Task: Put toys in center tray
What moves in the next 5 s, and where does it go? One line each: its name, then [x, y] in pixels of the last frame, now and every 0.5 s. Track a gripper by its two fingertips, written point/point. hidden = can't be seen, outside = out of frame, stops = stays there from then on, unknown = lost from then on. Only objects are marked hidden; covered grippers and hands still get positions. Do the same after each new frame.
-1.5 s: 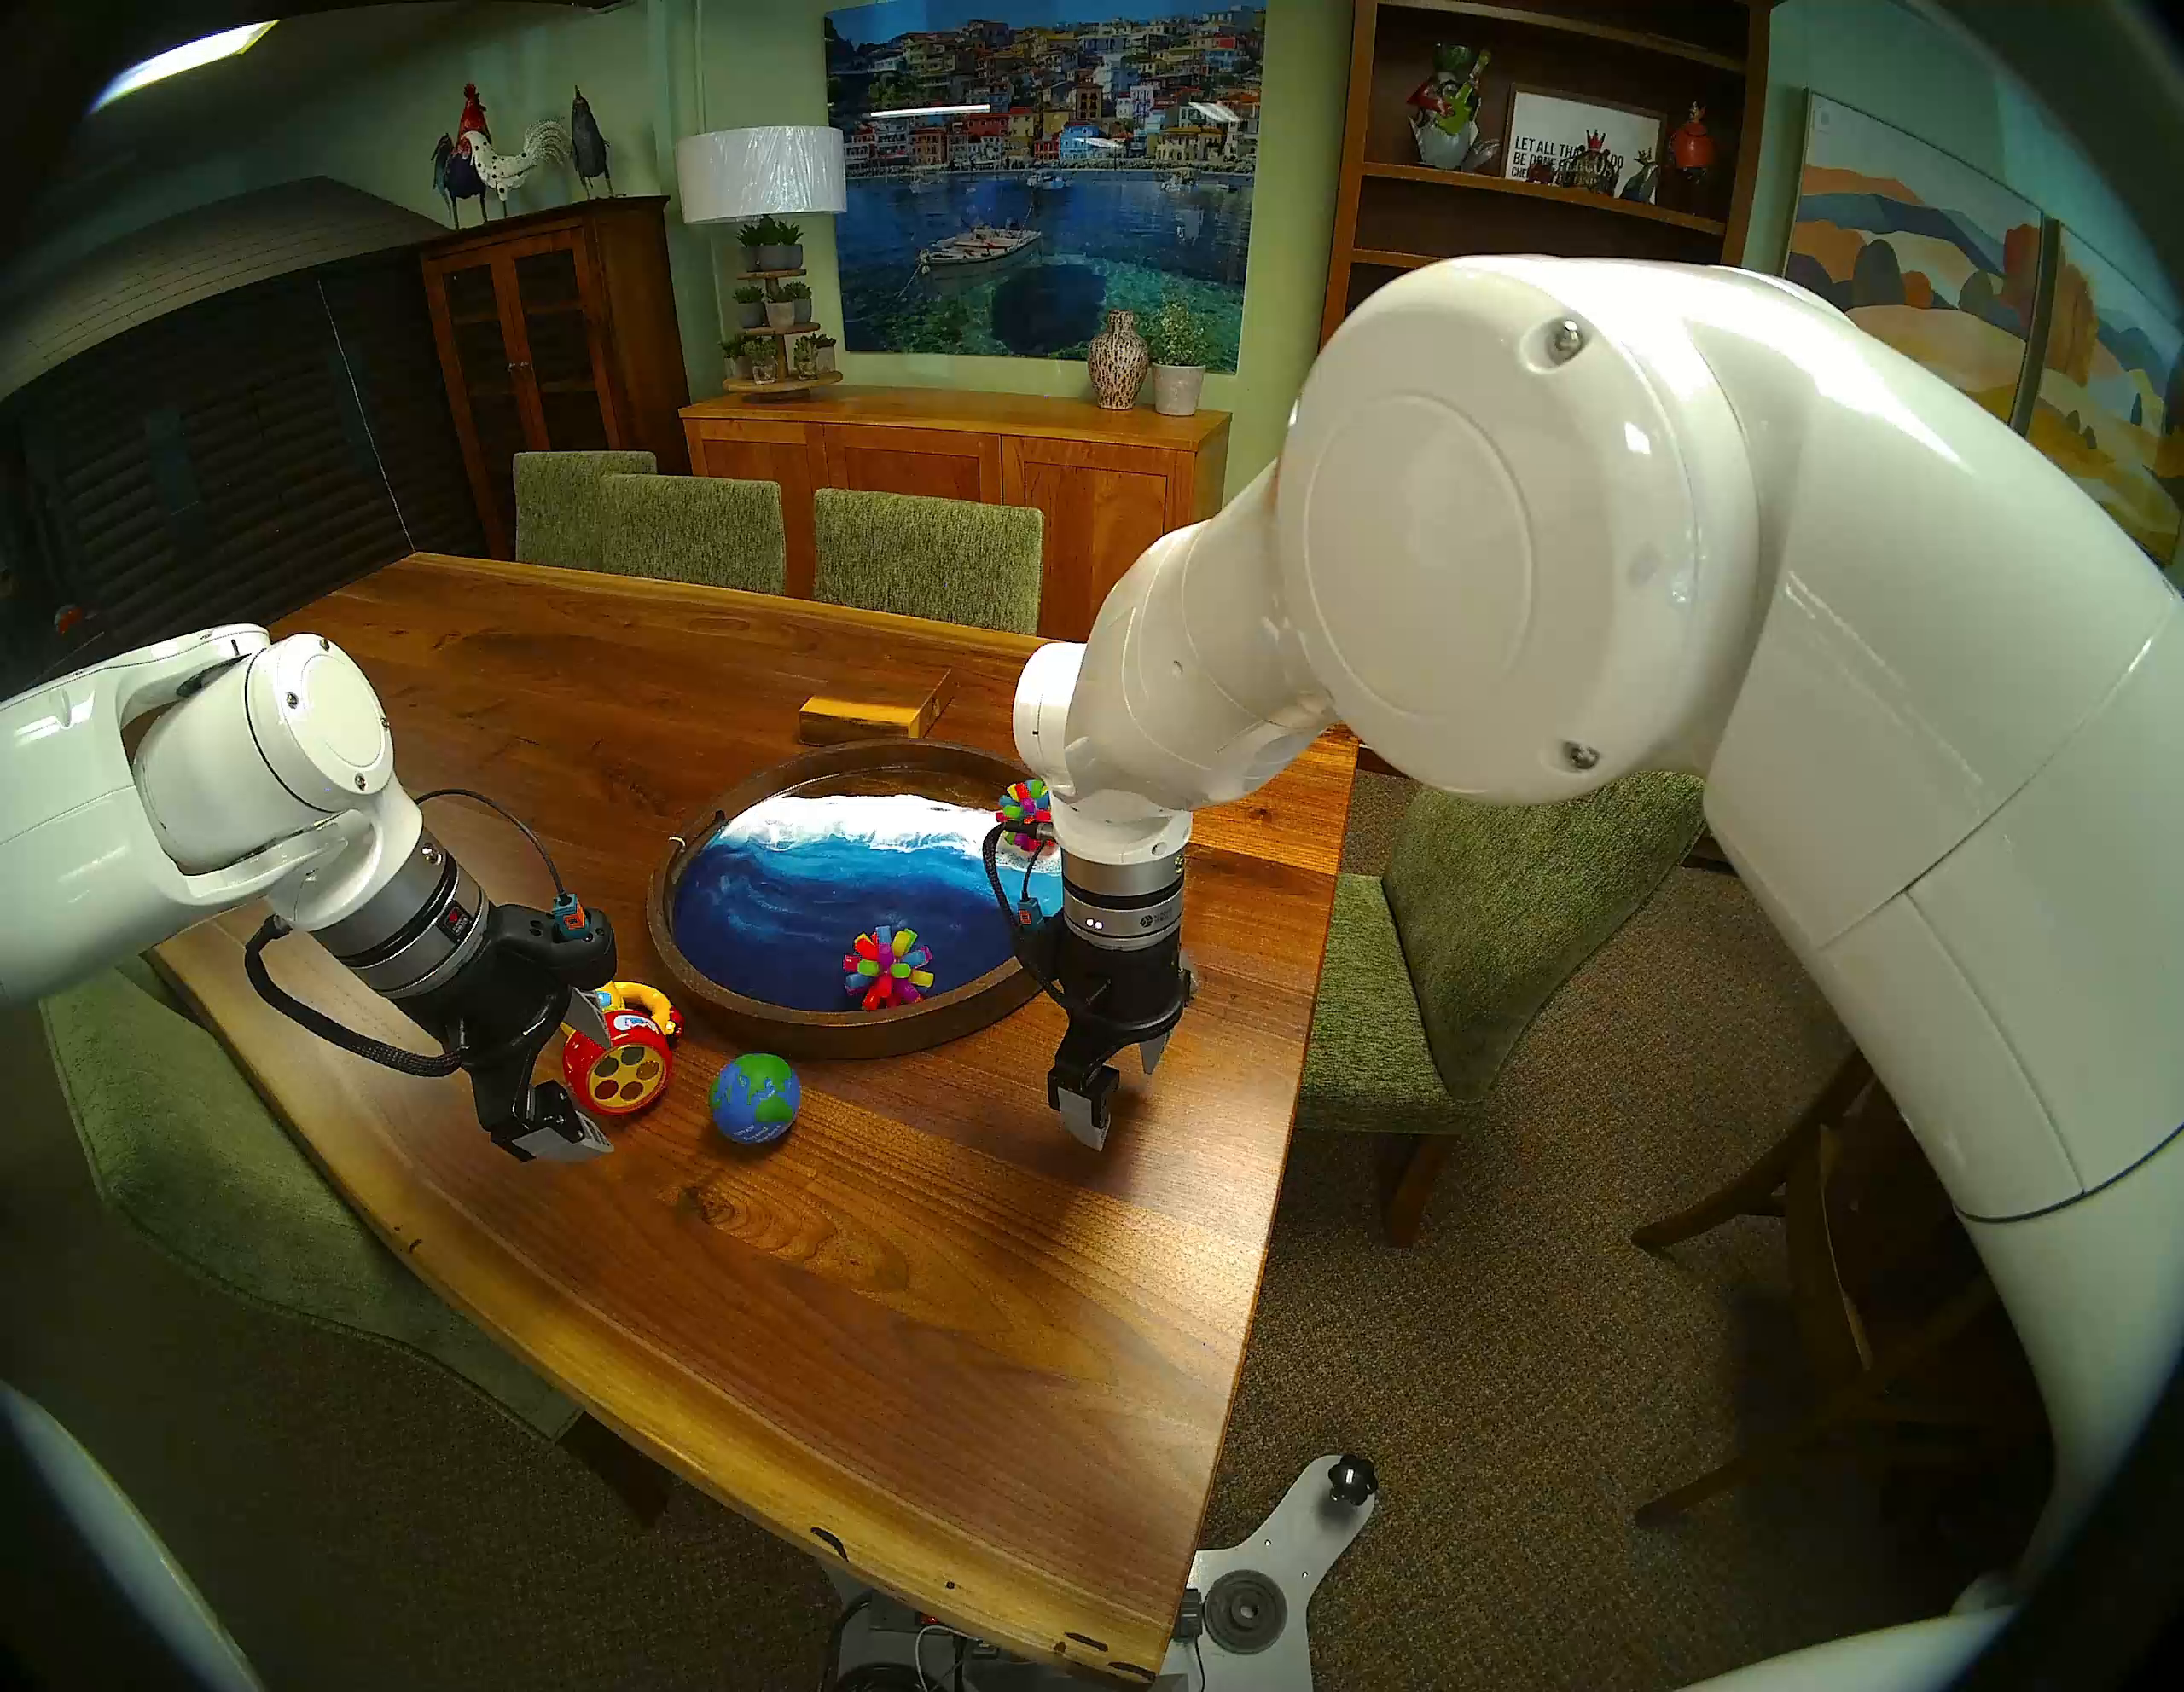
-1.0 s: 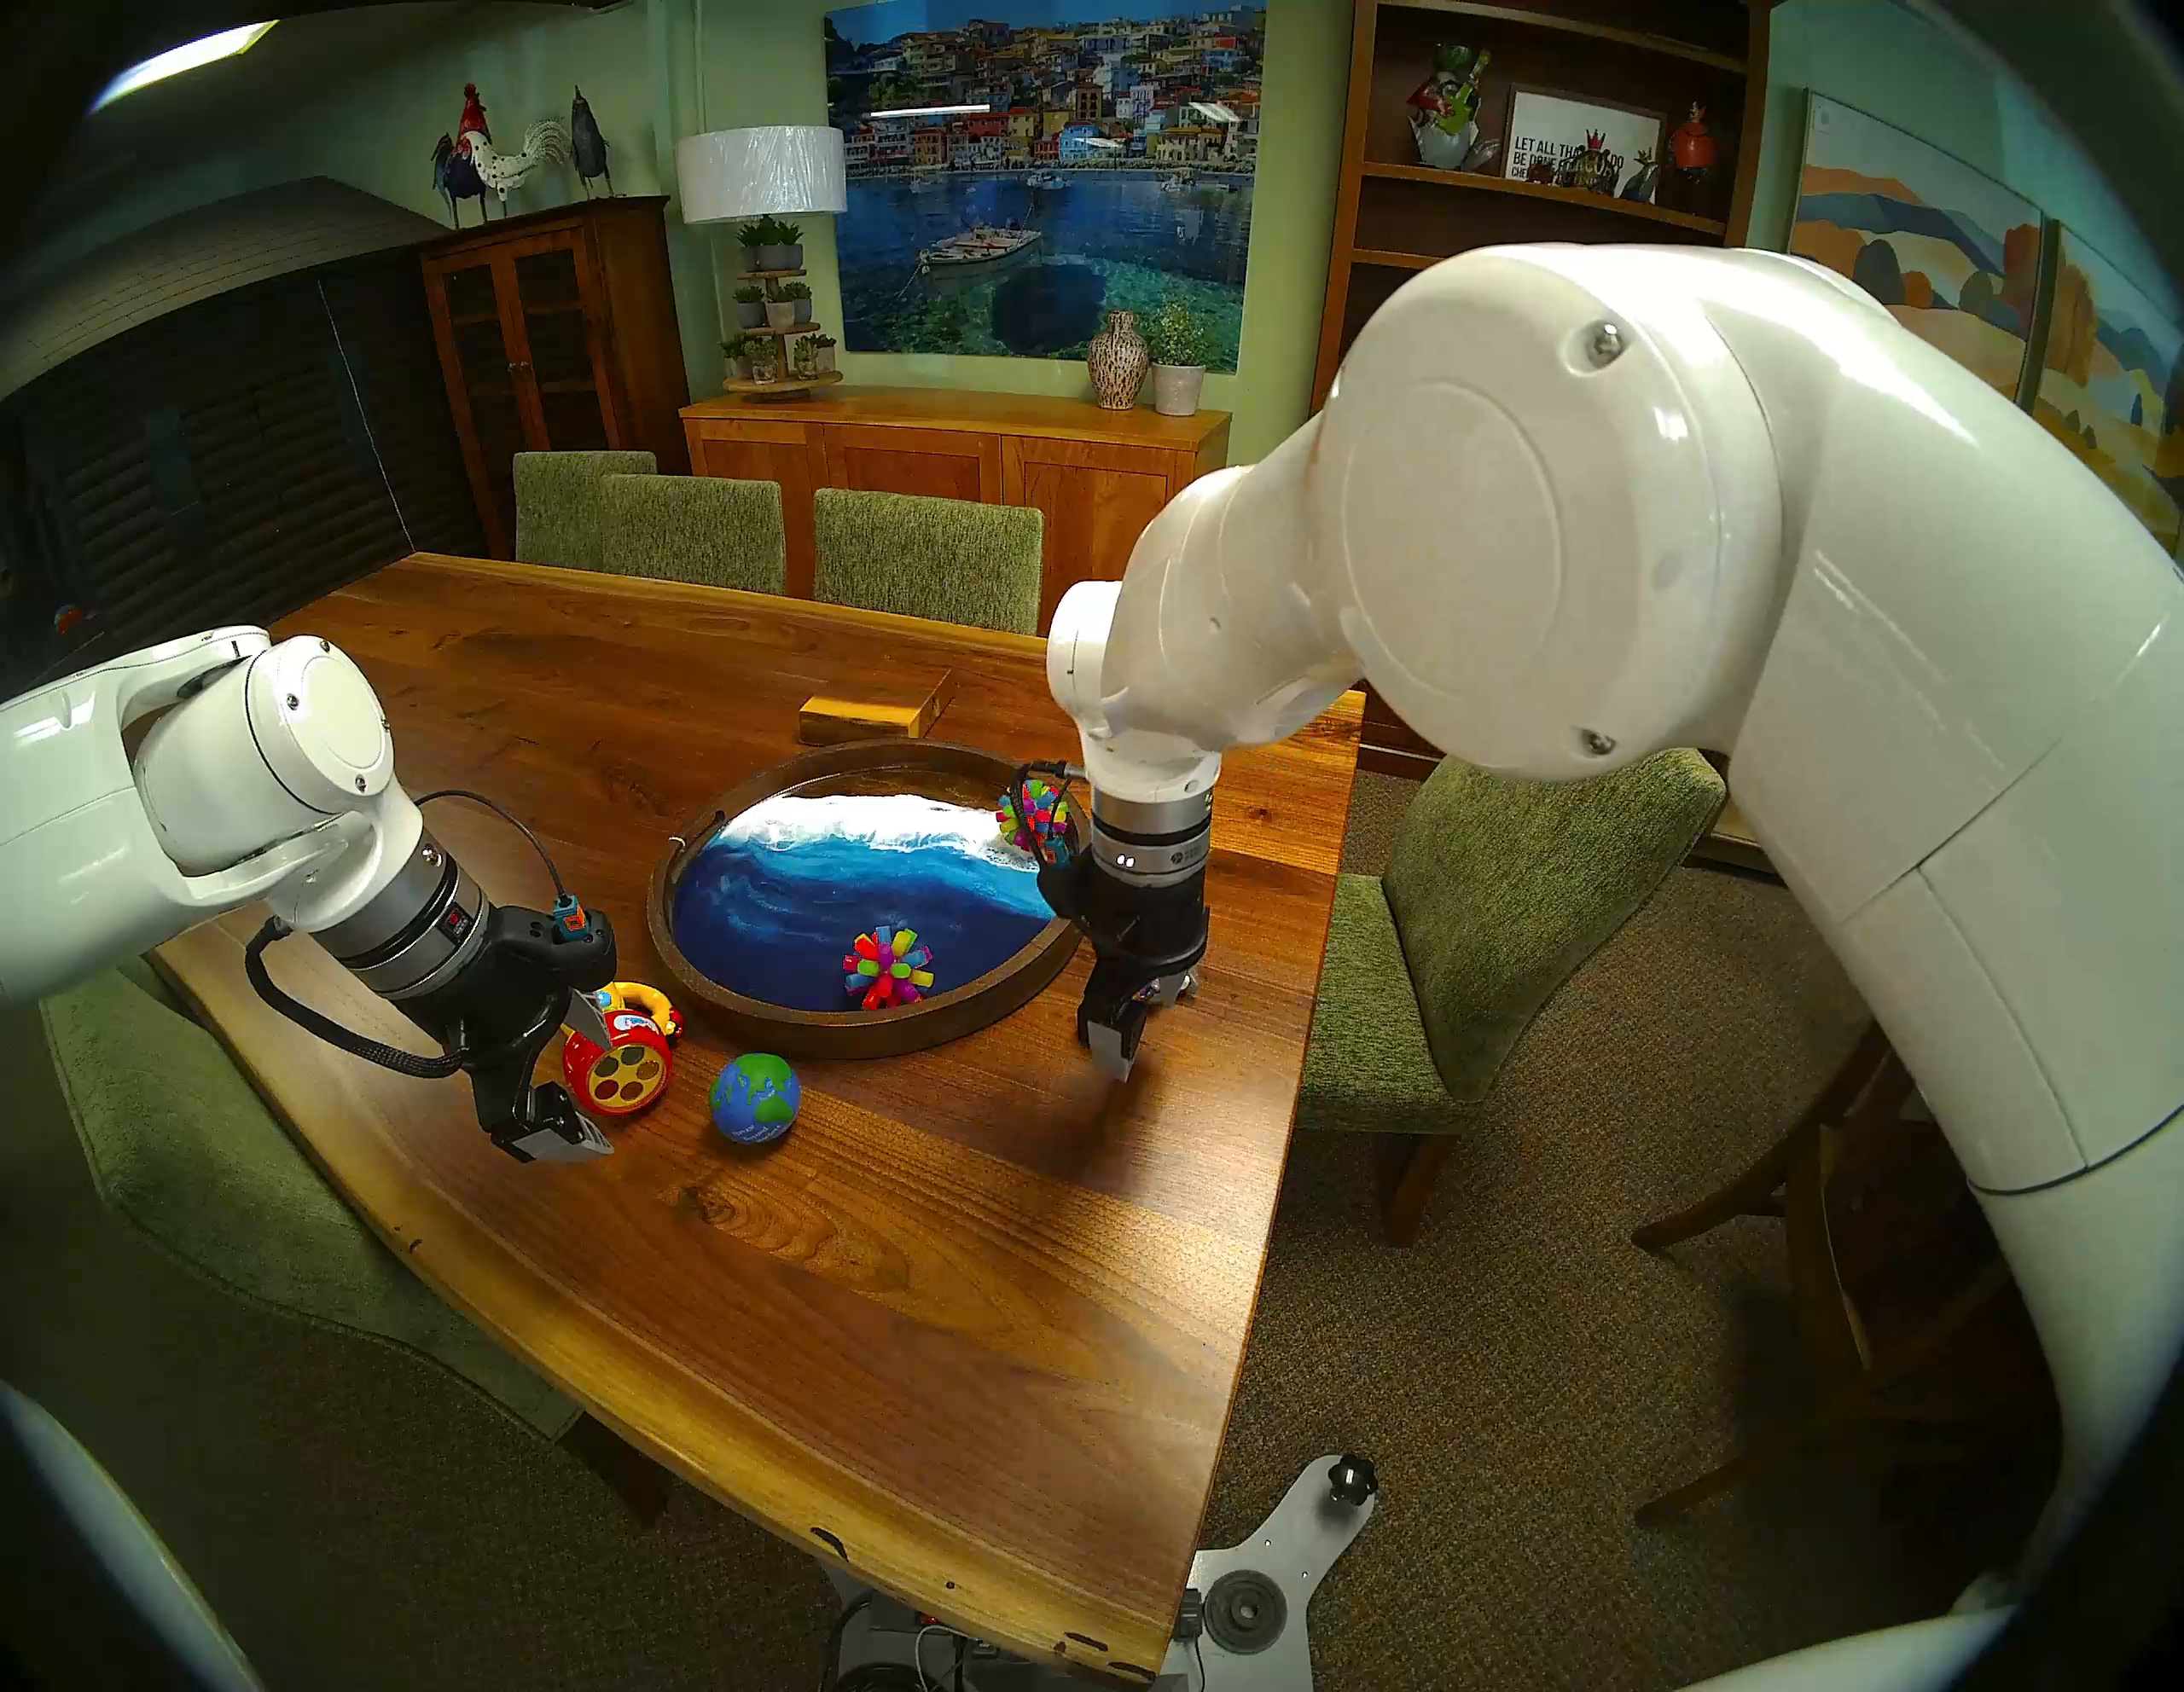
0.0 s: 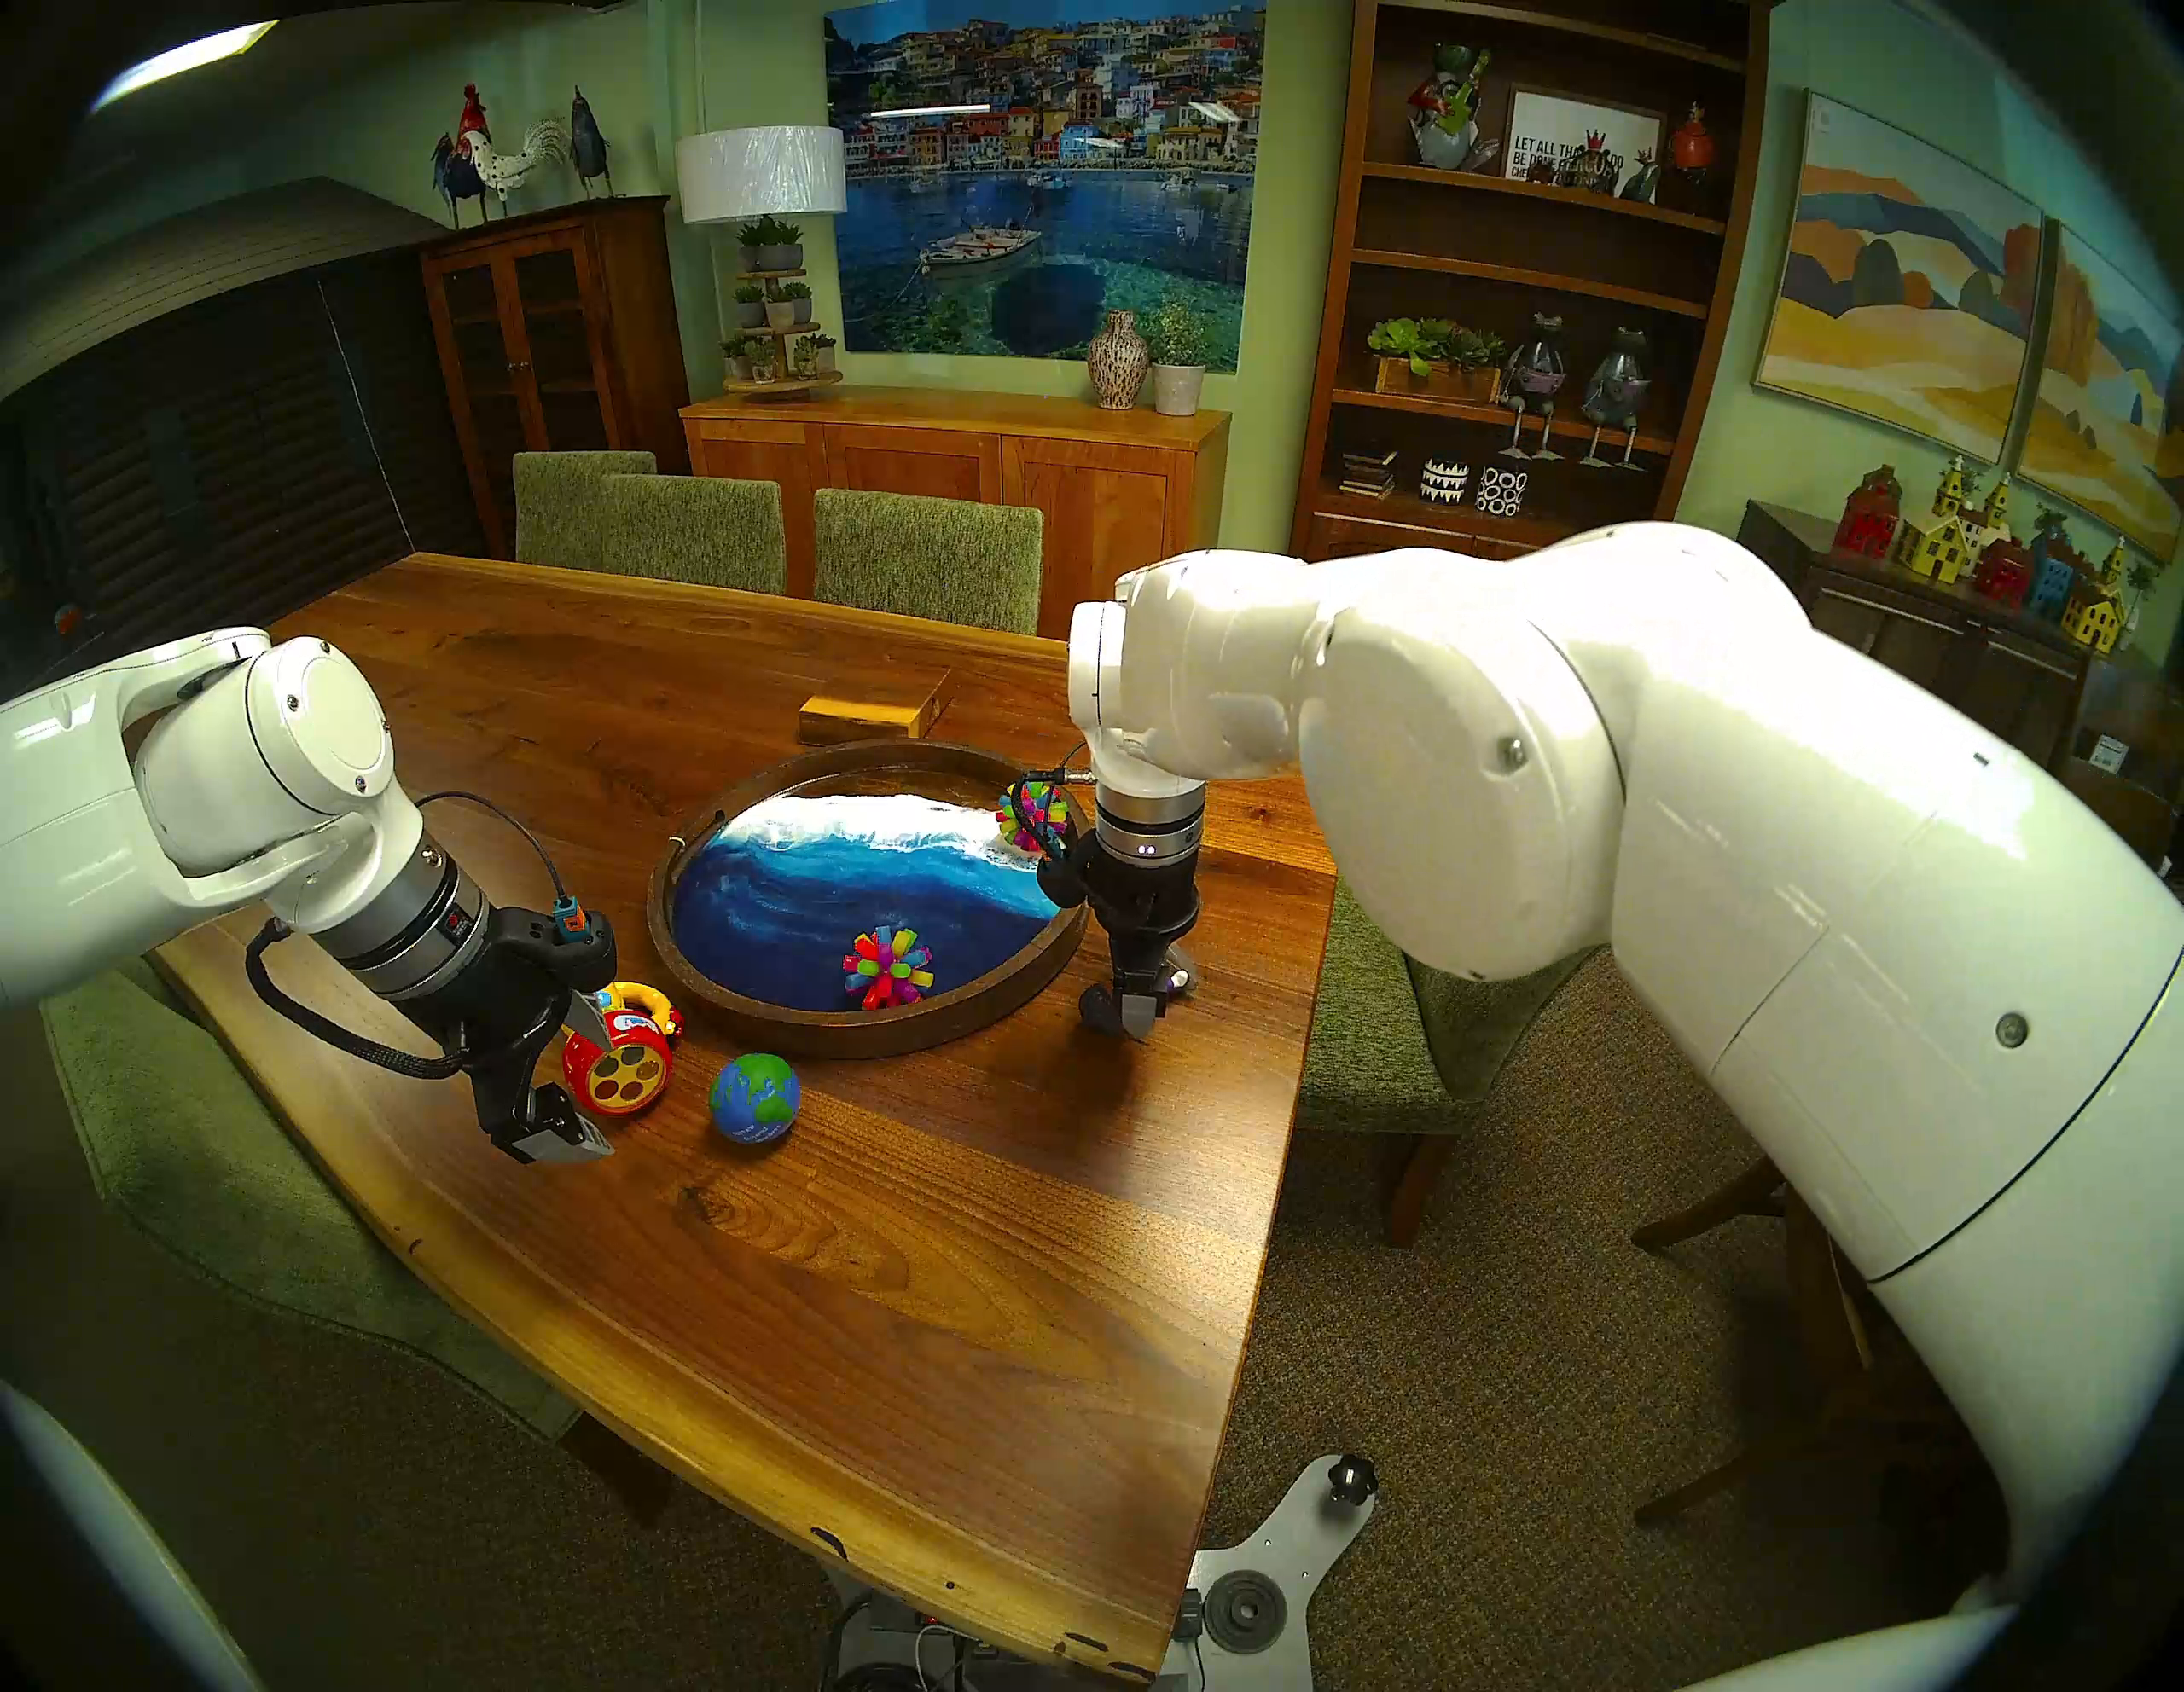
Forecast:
small brown-haired doll: [1136, 996] [1134, 970] [1131, 944] [1101, 920] [1031, 901] [996, 897] [976, 902] [959, 911] stops
robot's right gripper: [1122, 923]/[1109, 993] [1101, 948]/[1100, 950] [1118, 955]/[1118, 957] [1095, 875]/[1095, 877] [1026, 862]/[1026, 864] [1000, 855]/[999, 857] [976, 873]/[976, 875] [956, 897]/[955, 898] [955, 879]/[933, 931] [963, 846]/[934, 913] [1021, 823]/[991, 884]

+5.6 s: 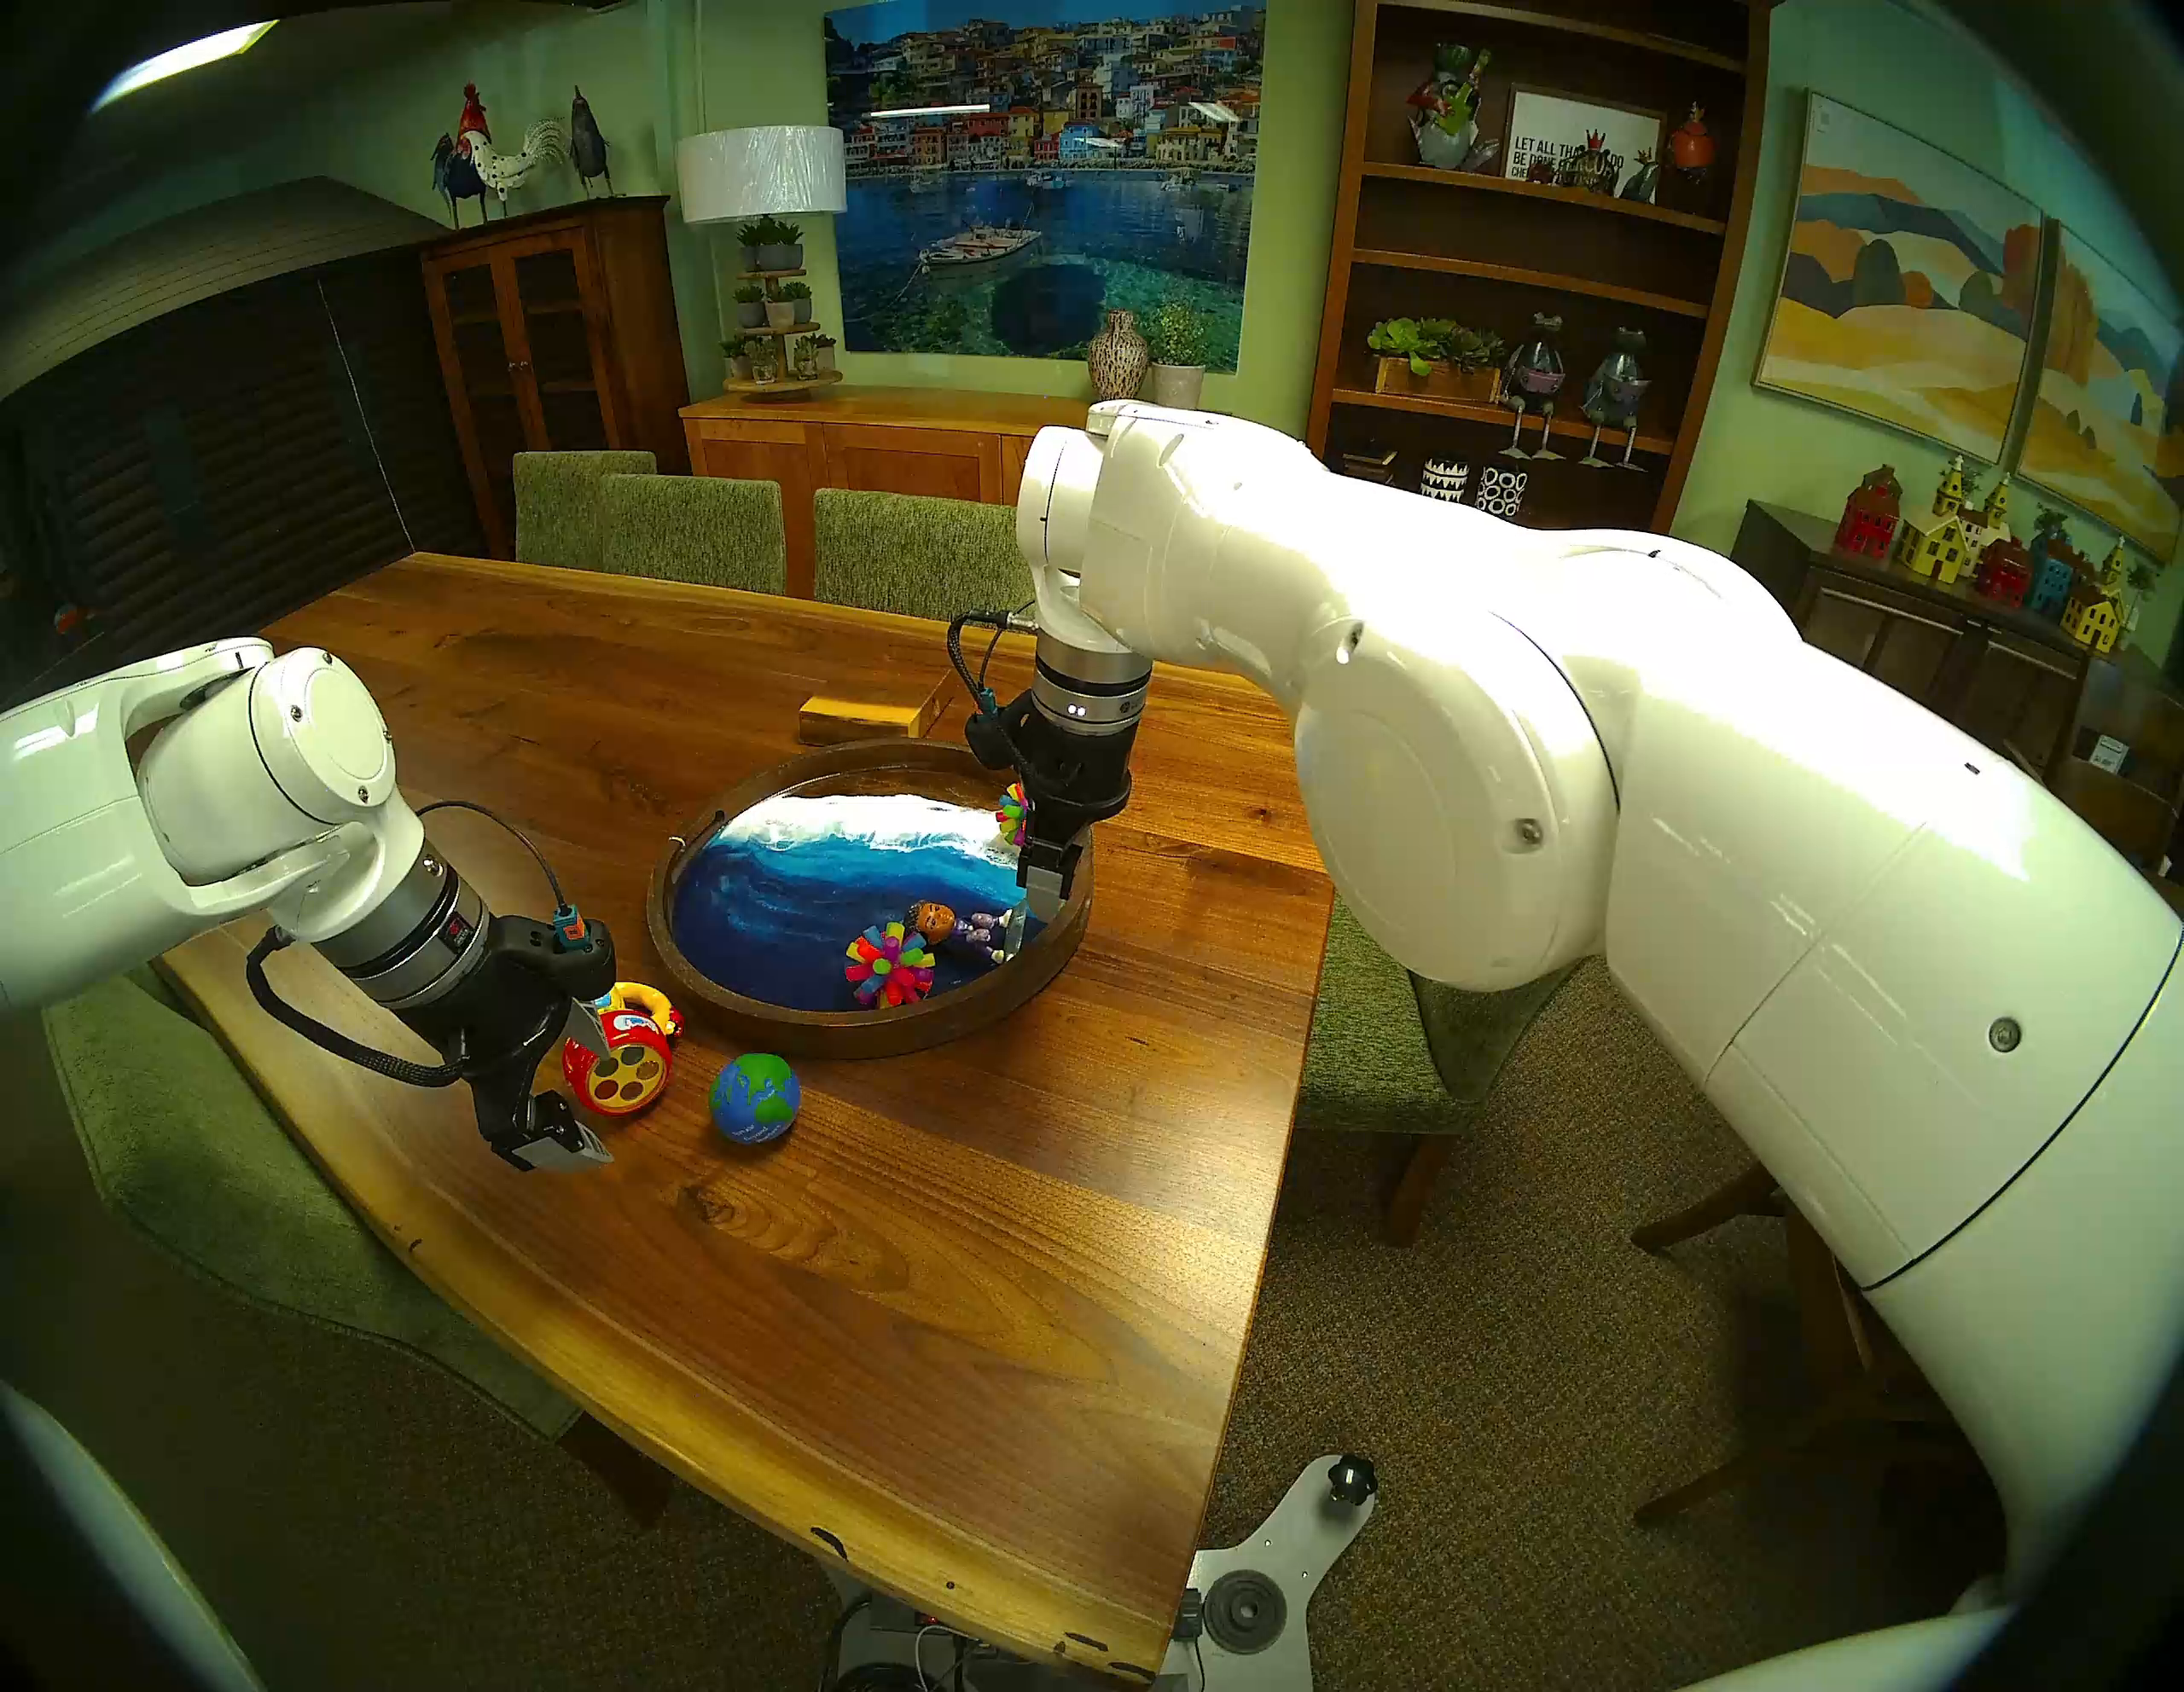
red and yellow toy flashlight: [614, 1040] [614, 1040] [614, 1040] [614, 1040] [614, 1040] [614, 1040] [614, 1040] [615, 1040] [619, 1043] [611, 1050] [543, 1027]
robot's left gripper: [563, 1013]/[561, 1114] [566, 1006]/[563, 1107] [567, 985]/[566, 1082] [539, 958]/[554, 1043] [535, 980]/[553, 1060] [535, 968]/[558, 1048] [557, 967]/[579, 1046] [581, 973]/[601, 1052] [607, 989]/[615, 1027] [612, 996]/[619, 1031] [608, 935]/[609, 938]

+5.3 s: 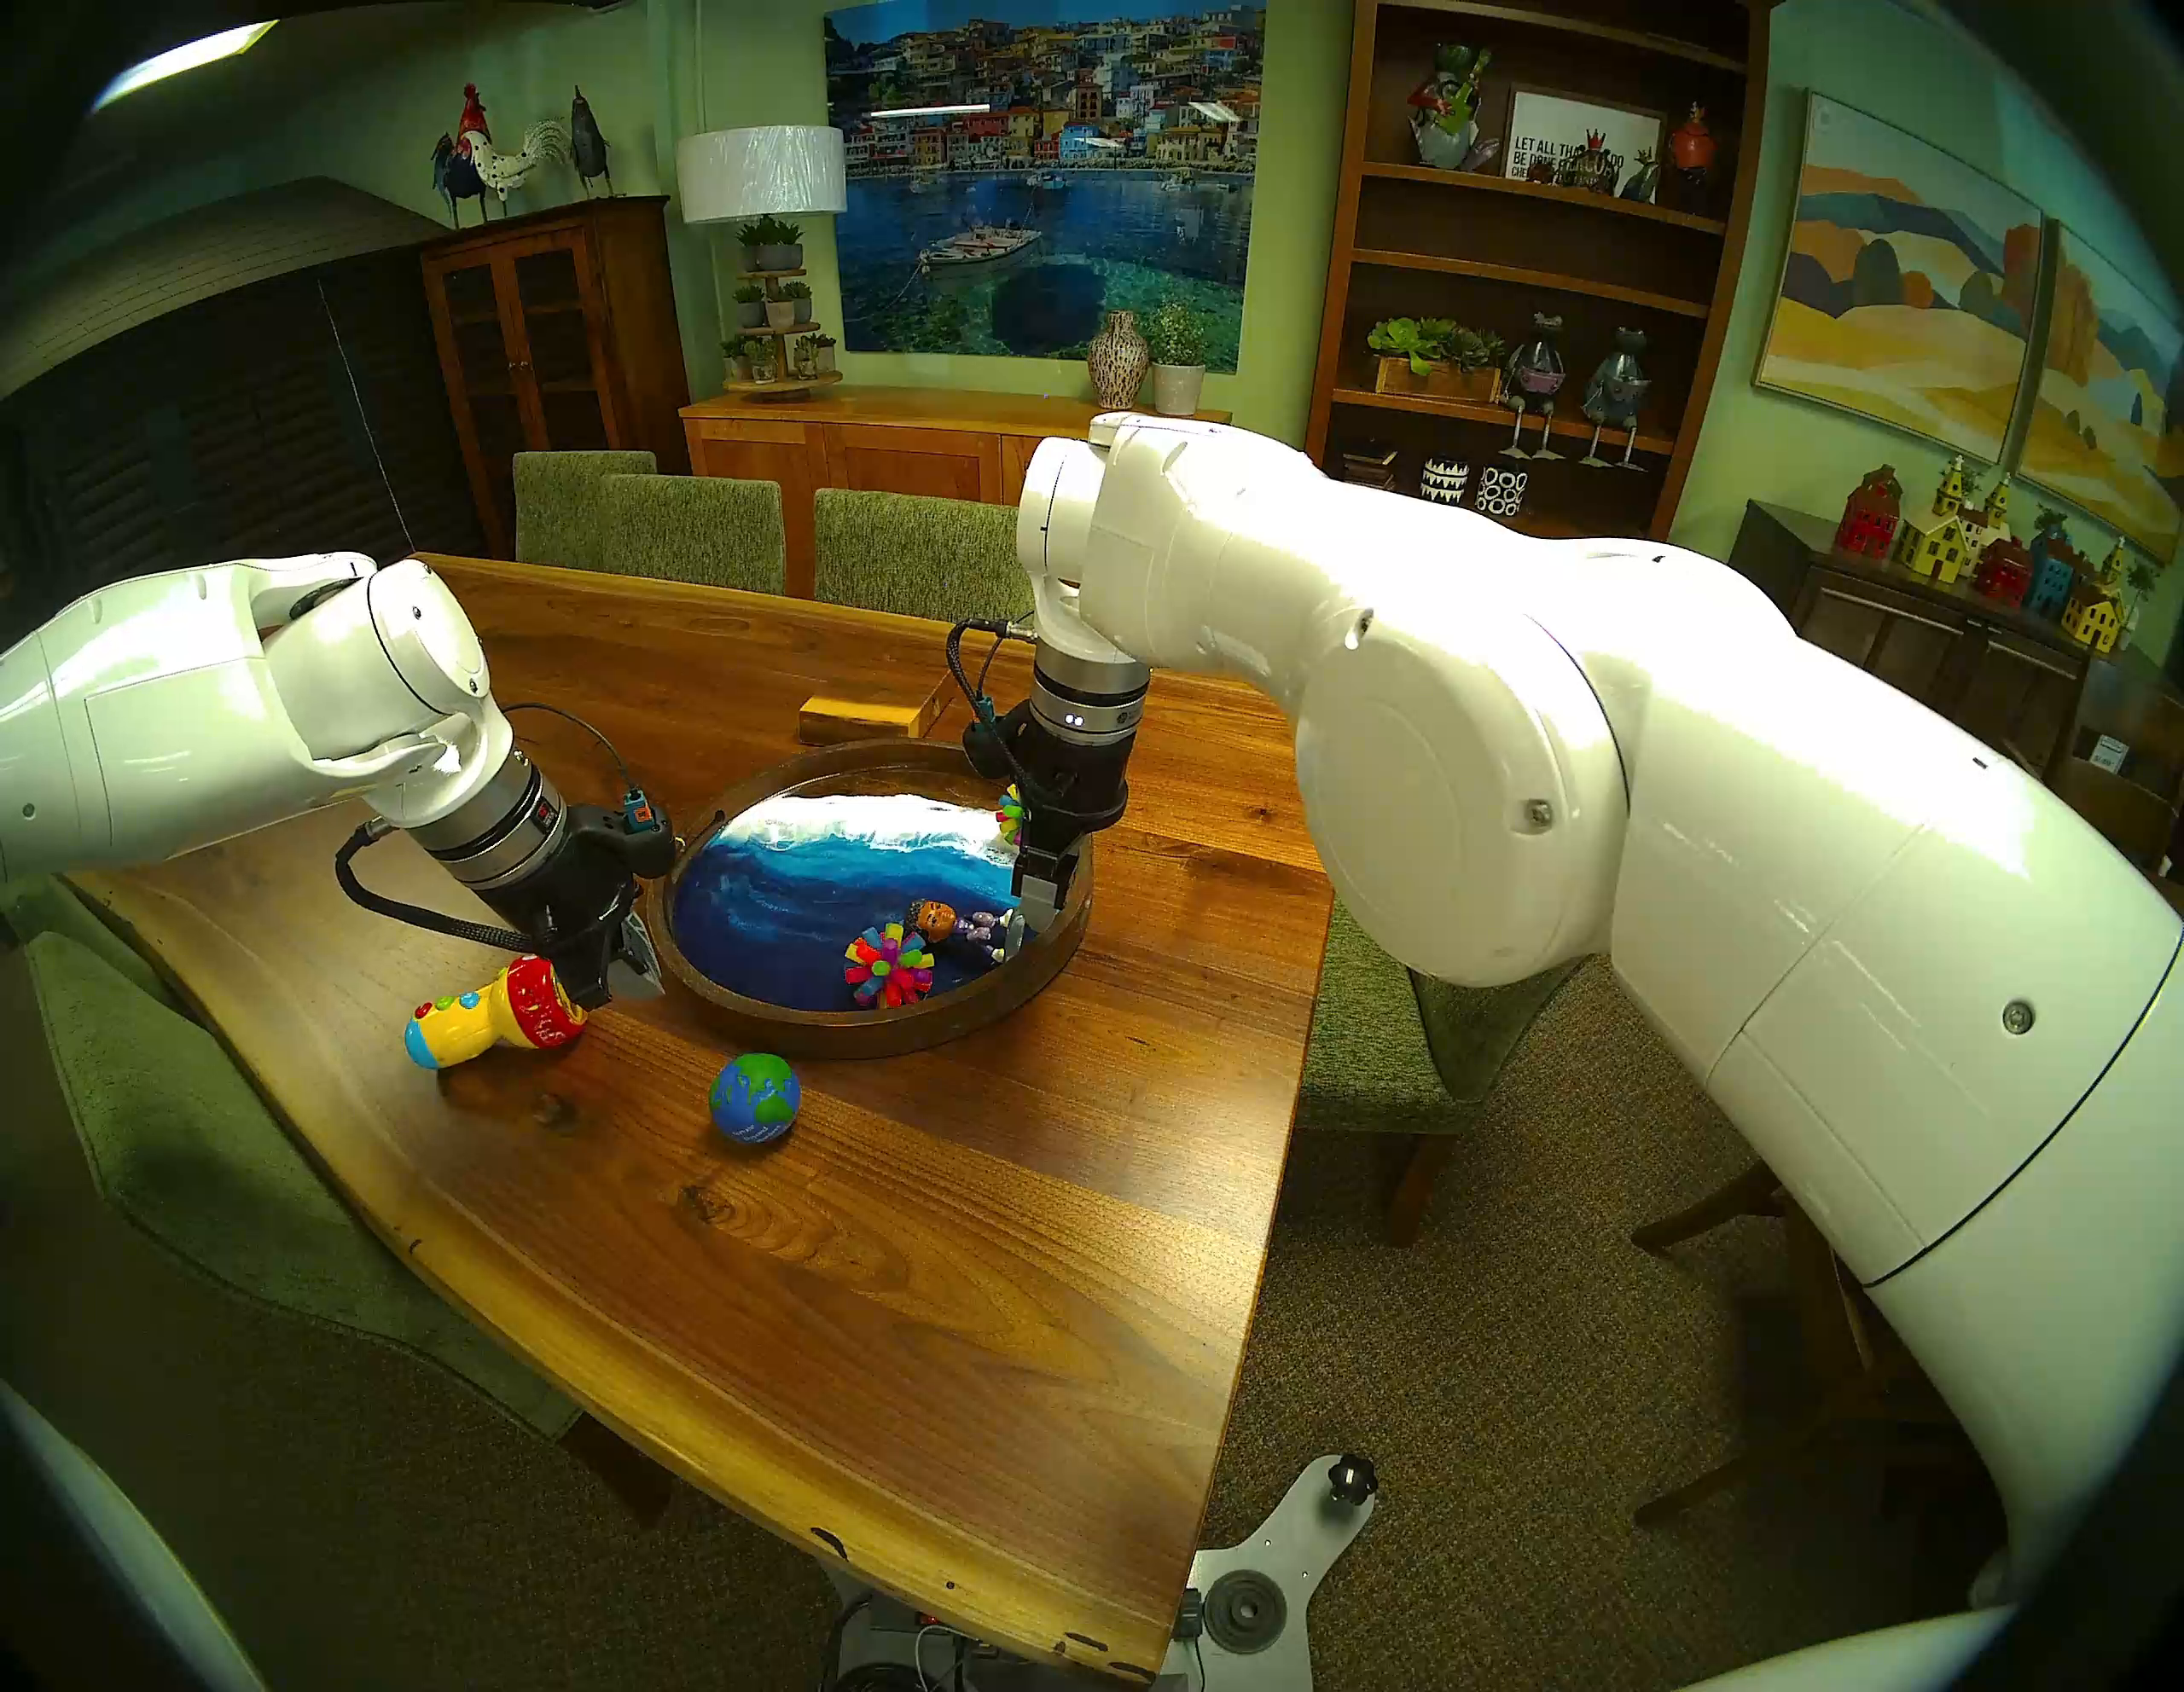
red and yellow toy flashlight: [502, 1013] [502, 1013] [502, 1013] [502, 1013] [502, 1013] [502, 1013] [507, 1008] [522, 999] [549, 873] [698, 872] [846, 870]
robot's left gripper: [618, 940]/[618, 945] [590, 903]/[603, 983] [477, 883]/[501, 953] [388, 898]/[410, 966] [377, 940]/[393, 1010] [385, 938]/[402, 1007] [422, 963]/[439, 1032] [451, 979]/[457, 1008] [472, 856]/[478, 884] [677, 804]/[674, 835] [789, 831]/[787, 862]

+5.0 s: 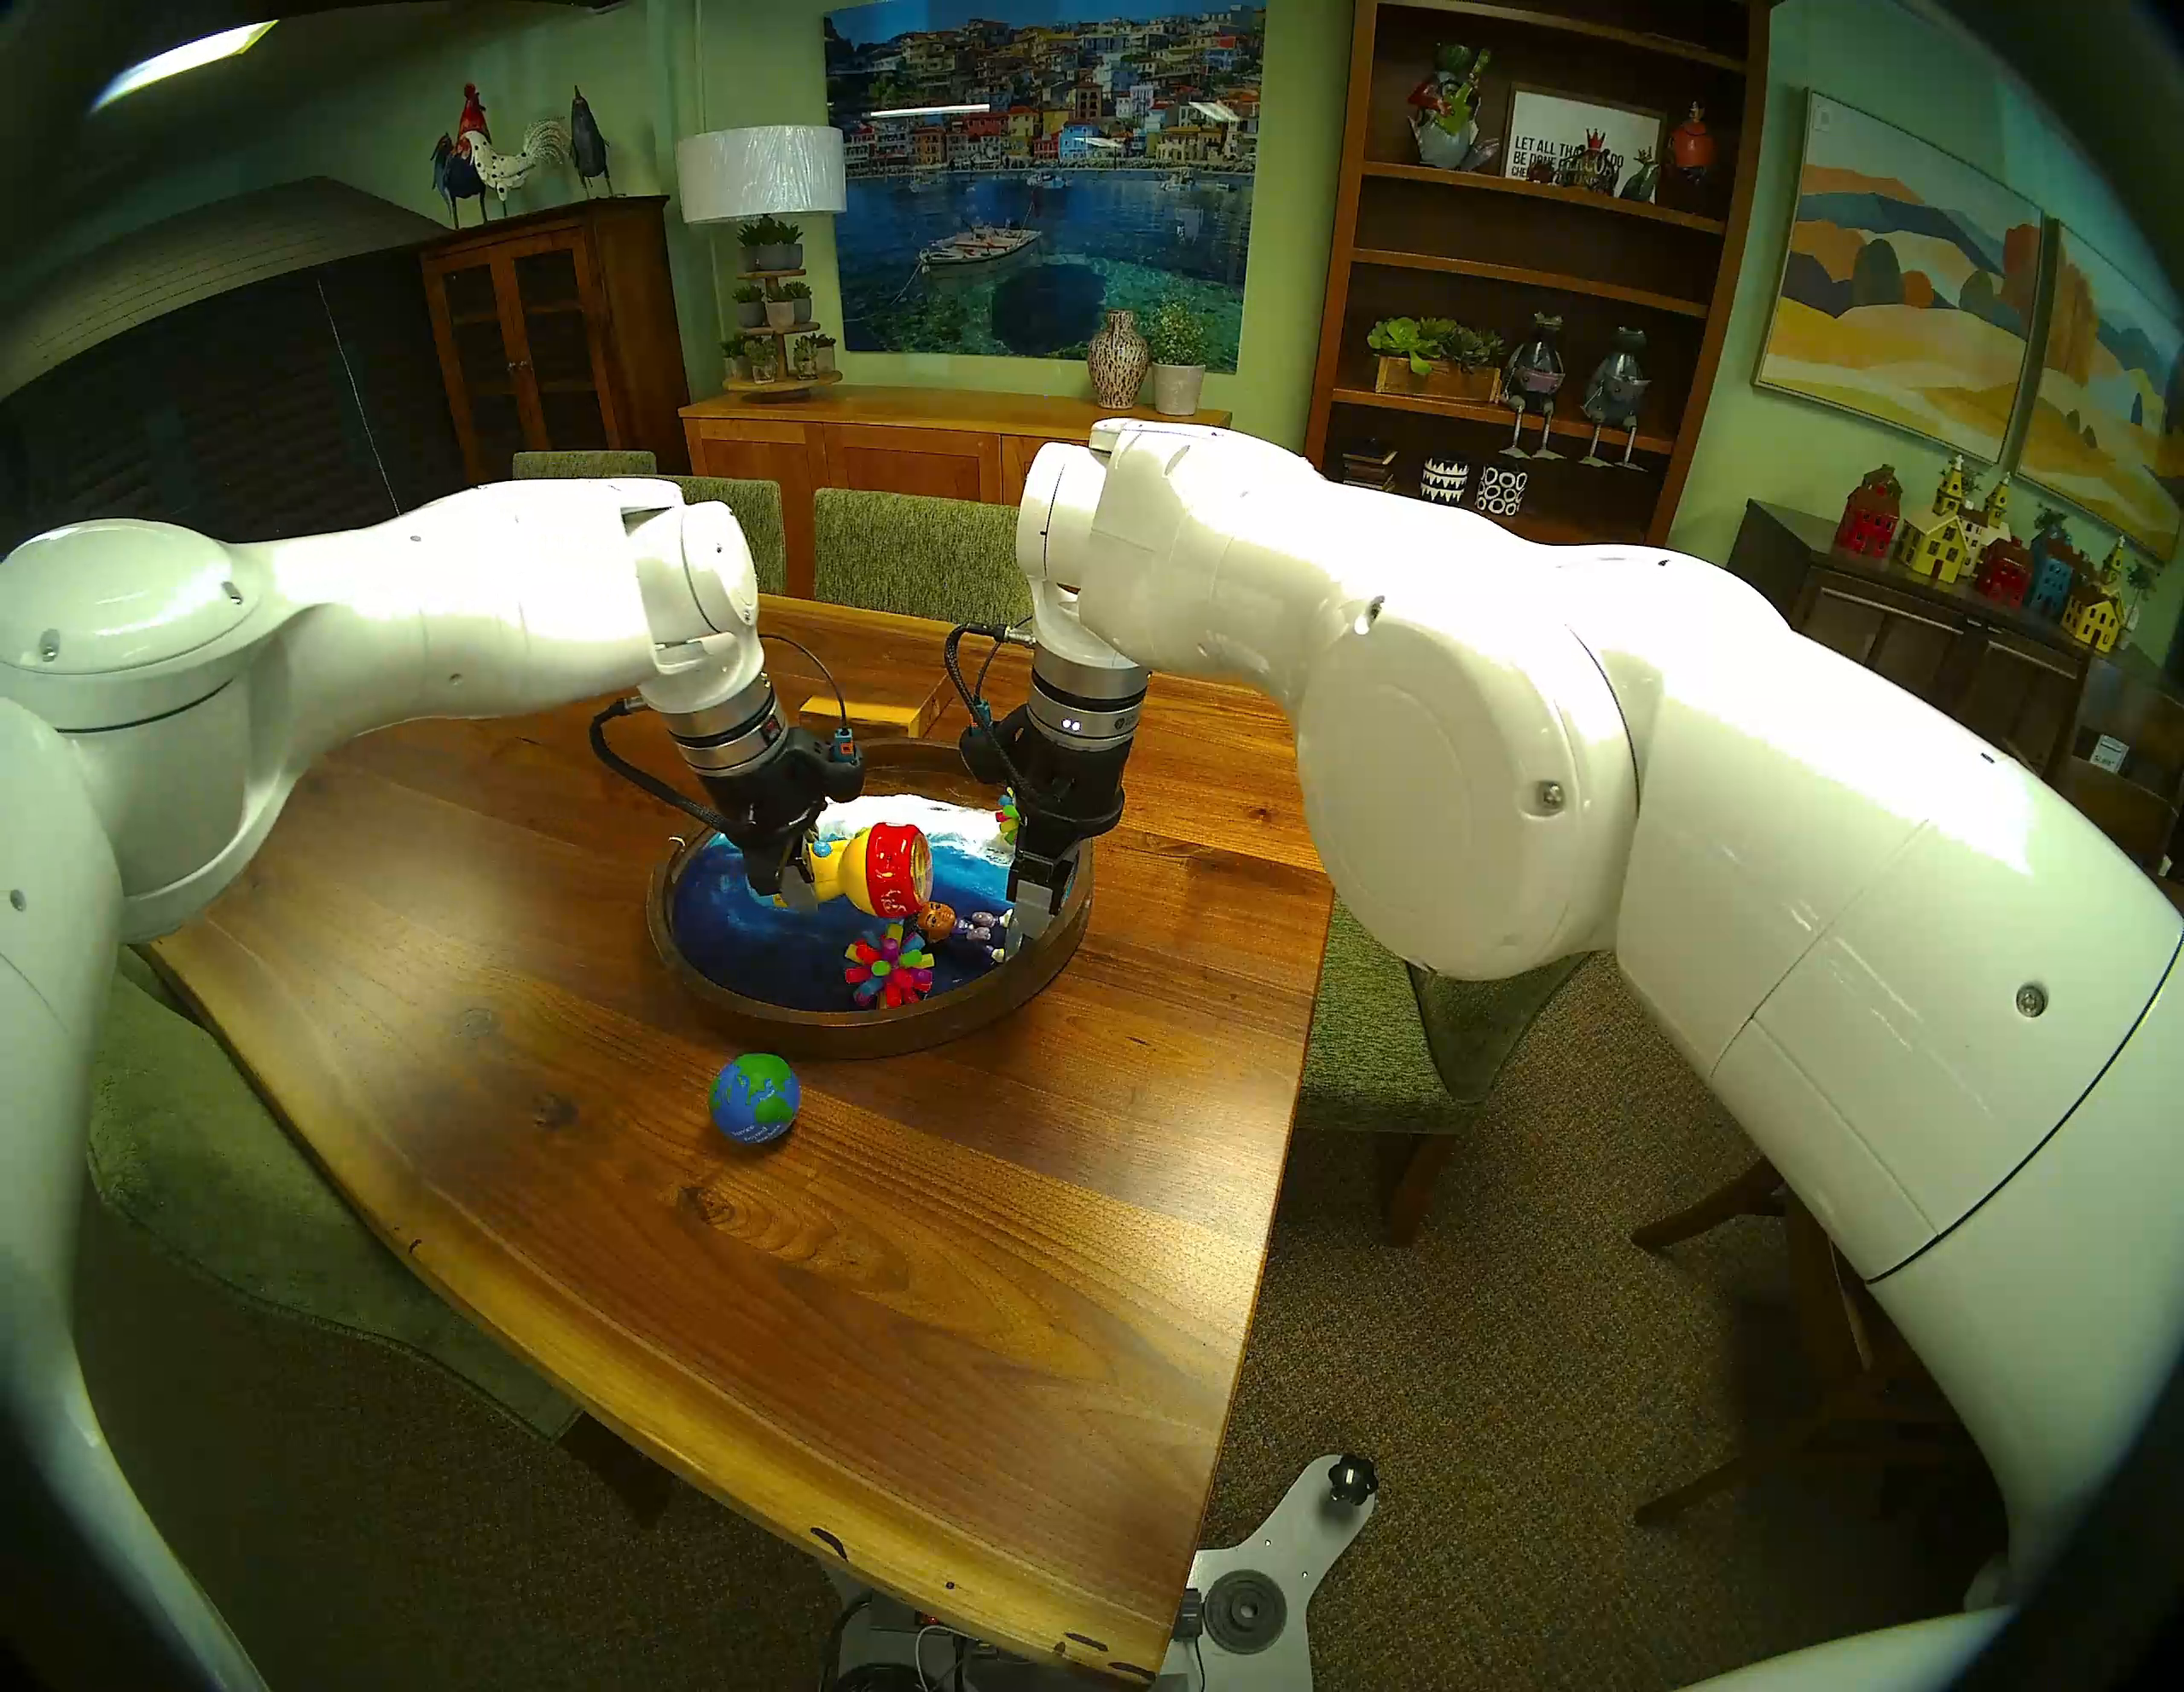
red and yellow toy flashlight: [846, 870] [826, 877] [822, 911] stops
robot's left gripper: [789, 831]/[787, 862] [775, 837]/[778, 867] [768, 860]/[777, 927] [753, 781]/[769, 845] [753, 754]/[755, 816] [742, 786]/[723, 847] [695, 892]/[658, 957] [679, 987]/[622, 1058] [689, 1020]/[628, 1108] [682, 975]/[644, 1082] [670, 962]/[651, 1070]

